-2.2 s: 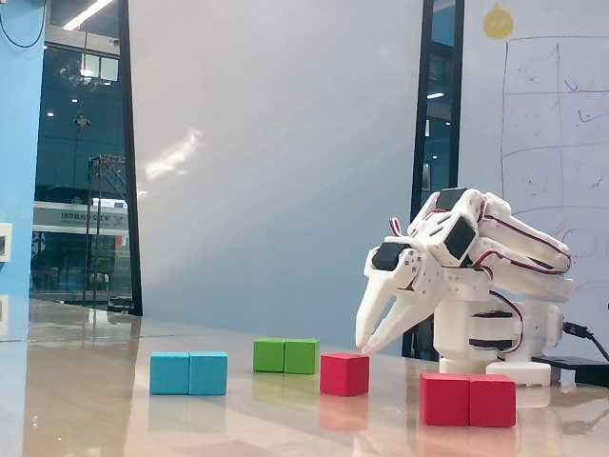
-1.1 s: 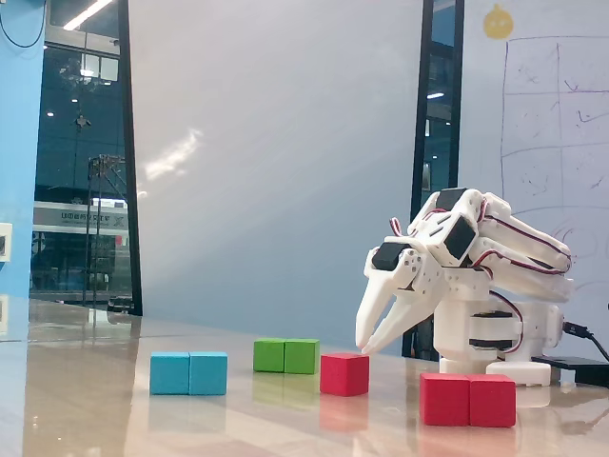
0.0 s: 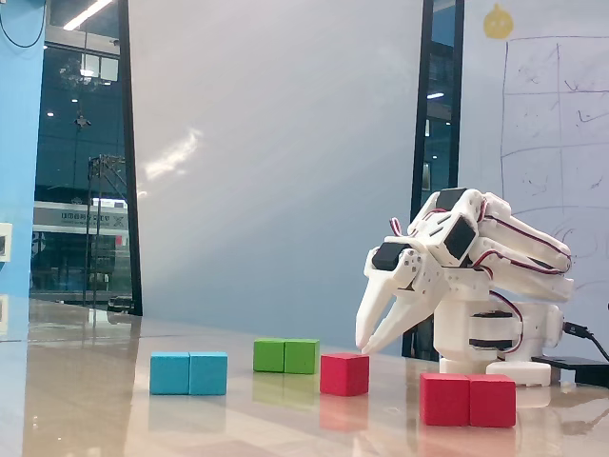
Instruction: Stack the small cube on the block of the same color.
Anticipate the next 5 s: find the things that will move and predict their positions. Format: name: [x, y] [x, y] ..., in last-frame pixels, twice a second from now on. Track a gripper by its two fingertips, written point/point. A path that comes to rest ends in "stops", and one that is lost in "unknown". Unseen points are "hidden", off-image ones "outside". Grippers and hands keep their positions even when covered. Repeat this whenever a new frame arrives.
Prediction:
gripper: [363, 353]/[363, 353] [363, 353]/[363, 353] [363, 353]/[363, 353] [363, 329]/[363, 329] [344, 285]/[344, 285] [352, 253]/[352, 253] [356, 286]/[356, 286] [363, 314]/[352, 314] [374, 328]/[360, 330] [353, 329]/[335, 329] [357, 331]/[326, 333]

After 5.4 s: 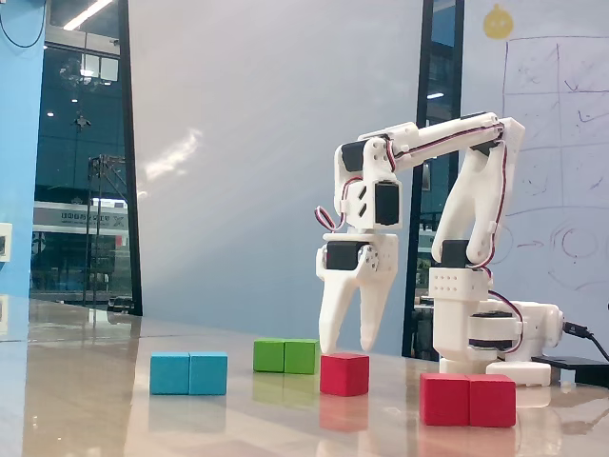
small red cube: [344, 374] [344, 374] [346, 374] [345, 361] [344, 345] [355, 313] [419, 262] [482, 252] [503, 293] [470, 319] [462, 321]
gripper: [366, 352]/[331, 357] [365, 374]/[330, 380] [363, 376]/[333, 381] [363, 377]/[344, 379] [350, 361]/[331, 359] [359, 321]/[342, 314] [413, 264]/[407, 249] [493, 266]/[501, 252] [500, 304]/[510, 293] [468, 328]/[473, 320] [461, 330]/[465, 322]

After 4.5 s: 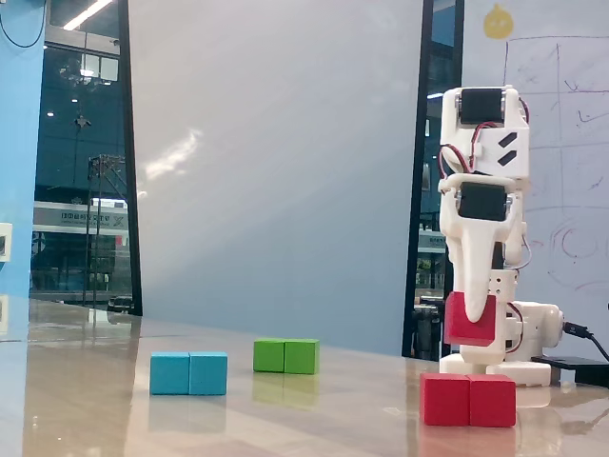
small red cube: [470, 319] [462, 321] [463, 337] [463, 347] [463, 350] [462, 355] stops
gripper: [468, 328]/[473, 320] [461, 330]/[465, 322] [463, 350]/[466, 347] [462, 355]/[466, 350] [462, 355]/[466, 350] [462, 354]/[468, 347] [462, 353]/[468, 345] [425, 293]/[419, 270] [365, 298]/[339, 270] [359, 329]/[358, 327] [352, 342]/[352, 342]

